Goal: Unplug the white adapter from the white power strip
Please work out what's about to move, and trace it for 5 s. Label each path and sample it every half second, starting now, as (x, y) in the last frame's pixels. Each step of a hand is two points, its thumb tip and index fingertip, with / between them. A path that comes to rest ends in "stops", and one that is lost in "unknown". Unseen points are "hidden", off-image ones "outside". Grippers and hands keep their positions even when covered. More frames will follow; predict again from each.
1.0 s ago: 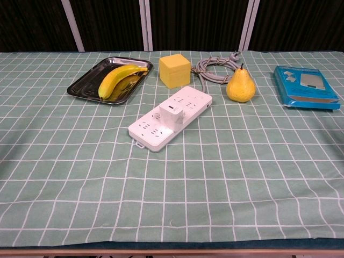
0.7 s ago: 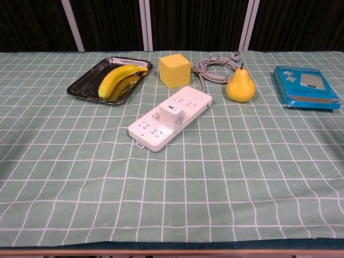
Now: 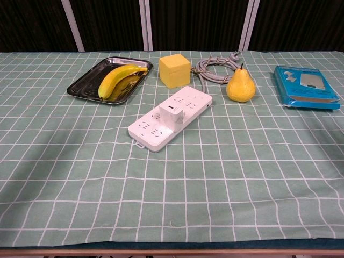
left robot hand: outside (82, 142)/(118, 106) (125, 151)/(156, 127) (130, 155)/(158, 134) (132, 158)/(158, 137) (130, 158)/(156, 137) (128, 159)/(154, 138) (126, 157)/(153, 136) (124, 154)/(151, 134) (122, 154)/(149, 133) (121, 155)/(148, 133)
right robot hand: outside outside outside (317, 93)/(295, 30) (283, 88)/(251, 29) (235, 102)/(197, 59) (206, 125)/(172, 94) (189, 124)/(159, 95) (184, 126)/(155, 98) (183, 133)/(156, 103) (181, 134)/(156, 105)

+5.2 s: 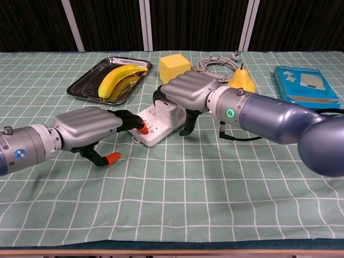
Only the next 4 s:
white adapter: (167, 112) (167, 112) (167, 112) (167, 112) (165, 102) (181, 84) (222, 83) (260, 110) (268, 116)
left robot hand: (120, 155)/(147, 133) (120, 155)/(147, 133) (120, 155)/(147, 133) (120, 155)/(147, 133) (120, 155)/(147, 133) (118, 133)/(142, 107) (86, 94)/(104, 54) (28, 77)/(40, 25) outside
right robot hand: (180, 134)/(155, 106) (176, 131)/(155, 106) (174, 128)/(156, 108) (174, 127)/(155, 109) (172, 117)/(154, 97) (187, 101)/(169, 79) (230, 96)/(212, 66) (282, 111)/(261, 68) (316, 111)/(296, 54)

